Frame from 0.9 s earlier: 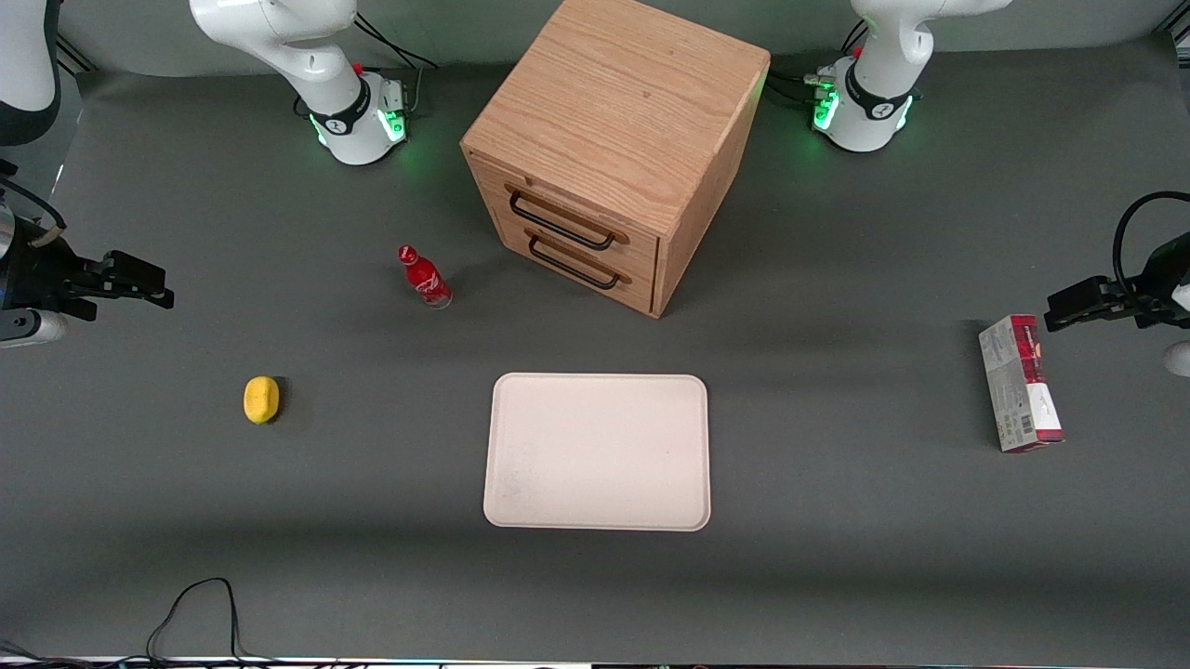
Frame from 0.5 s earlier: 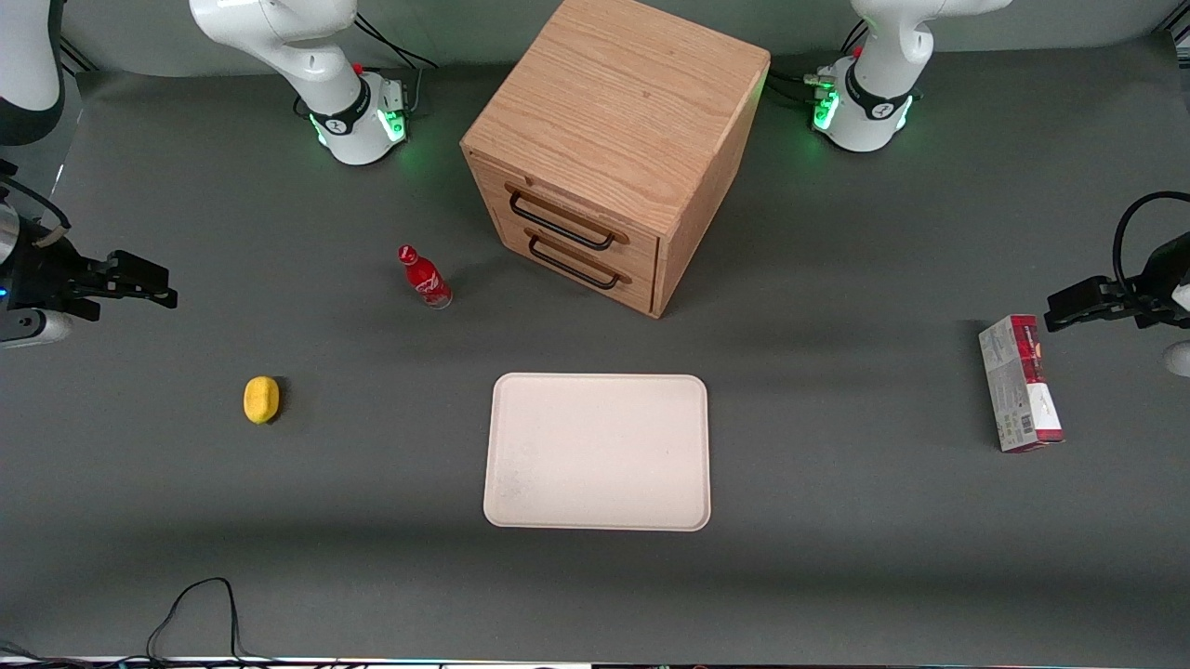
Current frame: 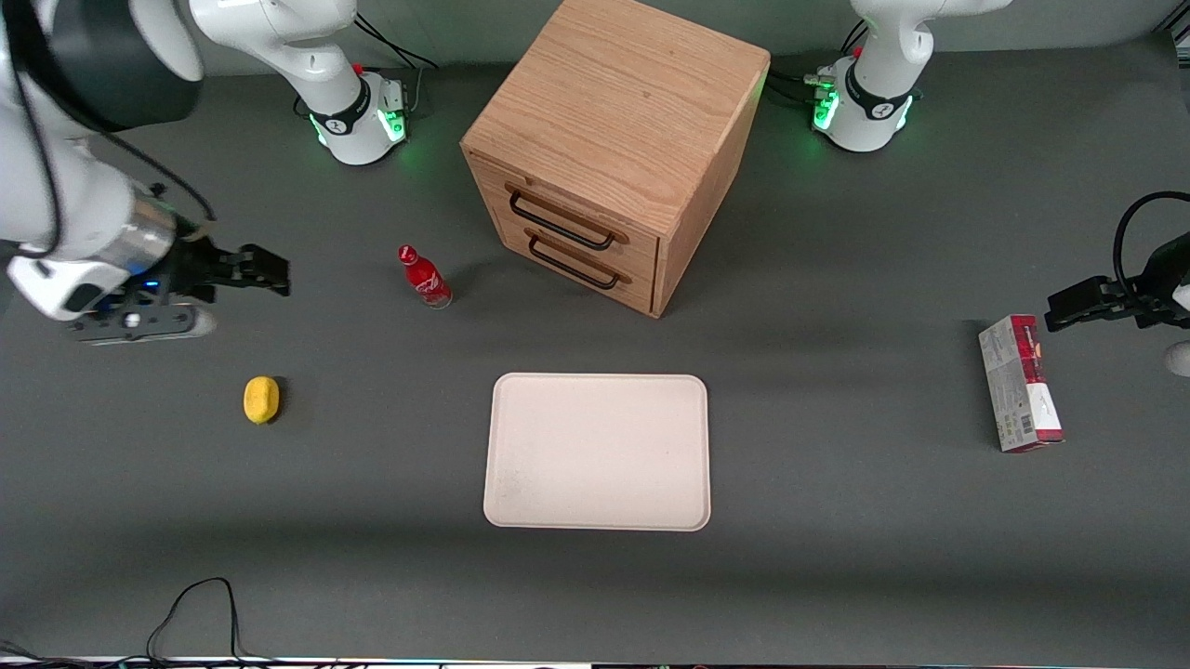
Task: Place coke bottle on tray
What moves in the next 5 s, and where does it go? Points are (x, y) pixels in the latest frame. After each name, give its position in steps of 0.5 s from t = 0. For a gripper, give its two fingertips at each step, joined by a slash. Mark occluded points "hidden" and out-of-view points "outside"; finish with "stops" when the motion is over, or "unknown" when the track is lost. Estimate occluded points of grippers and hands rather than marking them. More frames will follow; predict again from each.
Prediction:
red coke bottle: (424, 277) (424, 277) (424, 277) (424, 277) (424, 277) (424, 277) (424, 277) (402, 284) (390, 313) (413, 378) (466, 444)
gripper: (219, 295)/(287, 289) (293, 270)/(355, 264) (354, 250)/(410, 245) (369, 258)/(421, 253) (377, 261)/(427, 255) (397, 264)/(420, 261) (401, 262)/(417, 261) (376, 253)/(396, 251) (337, 293)/(360, 290) (374, 376)/(397, 372) (437, 460)/(458, 455)

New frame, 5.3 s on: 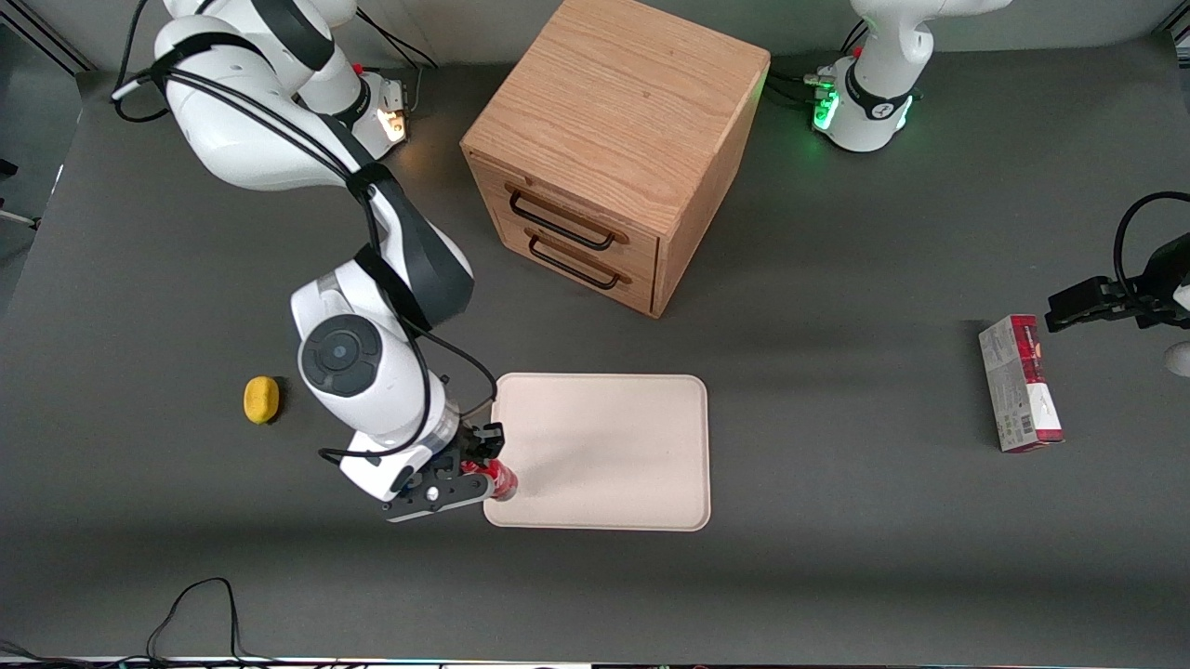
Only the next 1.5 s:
gripper: (463, 468)/(484, 463) (481, 478)/(500, 473) (472, 486)/(518, 474) (449, 466)/(512, 454)

